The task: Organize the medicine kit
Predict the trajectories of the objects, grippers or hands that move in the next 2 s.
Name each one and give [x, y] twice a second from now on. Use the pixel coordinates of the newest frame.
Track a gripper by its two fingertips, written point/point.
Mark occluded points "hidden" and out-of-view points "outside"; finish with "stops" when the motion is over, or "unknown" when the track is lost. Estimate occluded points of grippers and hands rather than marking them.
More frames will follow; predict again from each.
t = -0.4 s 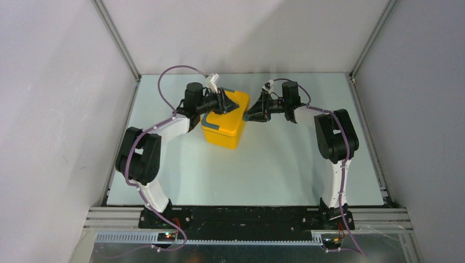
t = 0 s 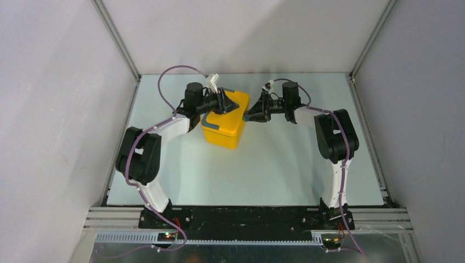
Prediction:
robot's right gripper: [245, 116]/[246, 119] [246, 117]/[247, 119] [246, 118]/[247, 120] [245, 122]/[246, 125] [247, 125]/[248, 129]

